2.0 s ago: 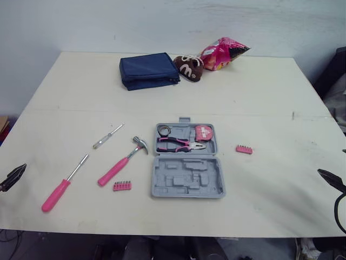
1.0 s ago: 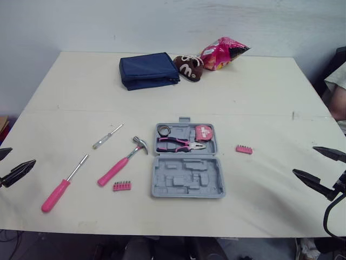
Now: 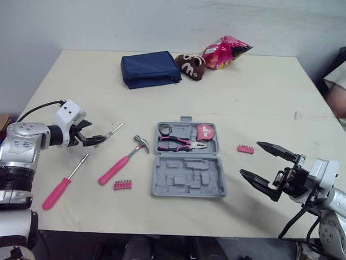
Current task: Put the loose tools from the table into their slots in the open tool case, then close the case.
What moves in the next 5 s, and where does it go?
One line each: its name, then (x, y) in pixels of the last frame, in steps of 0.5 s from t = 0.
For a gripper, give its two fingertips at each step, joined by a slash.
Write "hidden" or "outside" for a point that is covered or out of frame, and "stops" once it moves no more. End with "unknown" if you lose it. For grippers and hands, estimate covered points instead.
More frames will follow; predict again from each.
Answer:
clear tester screwdriver: (108, 136) (109, 136) (111, 129) (147, 130) (176, 154) (183, 159) stops
left gripper: (92, 123)/(107, 138) (103, 131)/(112, 141) (108, 130)/(112, 134) (142, 132)/(145, 137) (172, 155)/(174, 160) (177, 157)/(179, 161) (178, 157)/(179, 161) (179, 157)/(179, 161) (176, 157)/(181, 172) (193, 149)/(194, 152) (185, 155)/(187, 158)
right gripper: (256, 142)/(240, 171) (257, 143)/(240, 172) (258, 147)/(240, 174) (261, 149)/(243, 176) (265, 150)/(247, 177) (265, 151)/(247, 178) (265, 152)/(247, 178) (266, 153)/(247, 179) (265, 154)/(247, 180) (265, 157)/(247, 182) (267, 157)/(247, 183)

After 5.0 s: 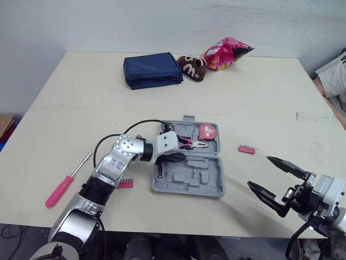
pink-handled hammer: (125, 160) hidden hidden (128, 162) (128, 162) (127, 162) (126, 162) (128, 161) (127, 160) (133, 142) (175, 164)
left gripper: (185, 155)/(187, 158) (186, 157)/(187, 160) (189, 160)/(190, 163) (167, 144)/(170, 153) (125, 127)/(133, 145) (111, 138)/(122, 155) (98, 148)/(111, 164) (112, 155)/(126, 170) (123, 157)/(130, 166) (132, 140)/(136, 148) (170, 159)/(171, 170)
right gripper: (267, 157)/(247, 183) (267, 156)/(247, 182) (270, 157)/(250, 183) (288, 162)/(268, 188) (302, 165)/(284, 193) (284, 160)/(269, 191) (266, 155)/(253, 188) (257, 155)/(244, 188) (251, 153)/(237, 186) (253, 149)/(238, 182) (261, 158)/(247, 188)

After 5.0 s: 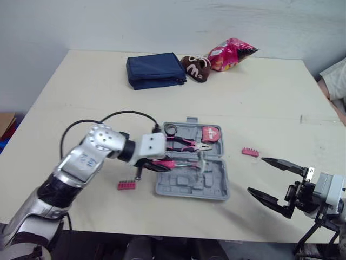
pink-handled hammer: (175, 164) (195, 173) (190, 171) (191, 170) (191, 170) (189, 170) (189, 171) (189, 174) stops
pink bit holder: (249, 152) (249, 152) (249, 152) (249, 152) (249, 152) (249, 152) (248, 152) (246, 155) (246, 158) (248, 157) (249, 155)
left gripper: (170, 159)/(171, 170) (194, 168)/(195, 177) (188, 167)/(189, 175) (193, 164)/(196, 175) (197, 157)/(196, 162) (195, 166)/(194, 169) (194, 167)/(193, 171) (194, 171)/(193, 174) (185, 173)/(185, 177) (139, 158)/(144, 169) (92, 144)/(103, 160)
right gripper: (261, 158)/(247, 188) (264, 160)/(249, 190) (265, 162)/(250, 191) (267, 163)/(250, 192) (267, 162)/(250, 191) (267, 160)/(250, 189) (267, 158)/(249, 186) (268, 157)/(250, 186) (274, 157)/(255, 185) (302, 160)/(282, 186) (329, 162)/(309, 188)

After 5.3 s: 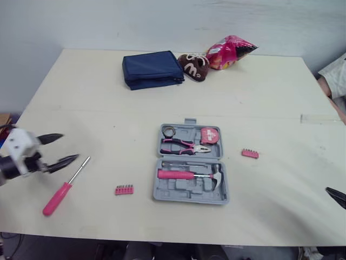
pink bit holder: (124, 190) (123, 190) (122, 189) (121, 189) (123, 187) (125, 187) (142, 181) (159, 179) (167, 180) stops
left gripper: (64, 135)/(79, 155) (76, 147)/(87, 170) (89, 158)/(94, 184) (102, 169)/(104, 196) (118, 176)/(120, 197) (126, 181)/(127, 194) (143, 176)/(143, 186) (159, 174)/(159, 184) (165, 176)/(166, 185) (167, 177)/(168, 185) (168, 171)/(170, 180)
right gripper: (345, 164)/(325, 188) (314, 166)/(298, 195) (282, 168)/(270, 201) (256, 170)/(246, 205) (249, 168)/(240, 202) (251, 174)/(242, 207) (256, 180)/(247, 213) (253, 173)/(242, 206) (248, 162)/(235, 194) (248, 164)/(234, 196) (248, 167)/(235, 199)

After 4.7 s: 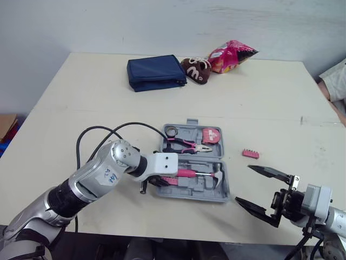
clear tester screwdriver: (183, 165) (183, 165) (183, 165) (183, 165) (183, 165) (183, 165) (183, 165) (179, 162) (177, 161) stops
pink-handled hammer: (191, 174) (190, 173) (190, 173) (190, 173) (190, 173) (190, 173) (190, 173) (185, 172) stops
pink bit holder: (169, 180) (168, 180) (168, 180) (168, 180) (168, 180) (168, 180) (168, 180) (163, 180) stops
pink bit holder: (249, 154) (249, 154) (249, 154) (249, 154) (249, 154) (249, 154) (249, 154) (244, 151) (243, 148) (240, 147) (238, 146)
left gripper: (168, 177)/(170, 185) (168, 167)/(170, 177) (168, 170)/(170, 177) (169, 172)/(170, 178) (170, 175)/(170, 178) (82, 138)/(94, 158) (10, 147)/(34, 161) (91, 120)/(102, 145) (143, 136)/(145, 167) (157, 144)/(155, 177) (156, 148)/(153, 181)
right gripper: (248, 166)/(235, 198) (248, 168)/(235, 200) (250, 166)/(237, 198) (253, 164)/(239, 195) (256, 162)/(241, 192) (338, 167)/(314, 192) (345, 173)/(341, 197) (301, 139)/(283, 158) (261, 141)/(253, 160) (247, 140)/(241, 158) (243, 140)/(238, 155)

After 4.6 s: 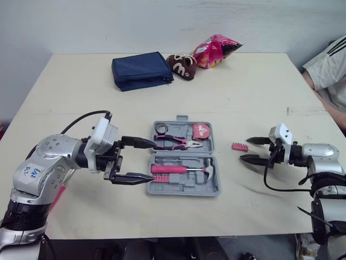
pink bit holder: (240, 147) (238, 146) (235, 145) (225, 152) (210, 165) (195, 178) (189, 177) (187, 178) stops
left gripper: (157, 145)/(155, 178) (156, 149)/(153, 182) (155, 152)/(150, 186) (153, 156)/(148, 190) (150, 161)/(146, 195) (148, 166)/(143, 199) (147, 169)/(143, 202) (146, 171)/(142, 203) (144, 172)/(141, 204) (142, 173)/(138, 205) (140, 167)/(138, 198)
right gripper: (246, 140)/(240, 158) (242, 140)/(237, 155) (237, 141)/(235, 152) (227, 149)/(225, 159) (212, 161)/(210, 171) (197, 174)/(196, 183) (192, 173)/(190, 182) (189, 174)/(187, 184) (193, 171)/(190, 184) (203, 163)/(200, 182) (194, 169)/(194, 173)

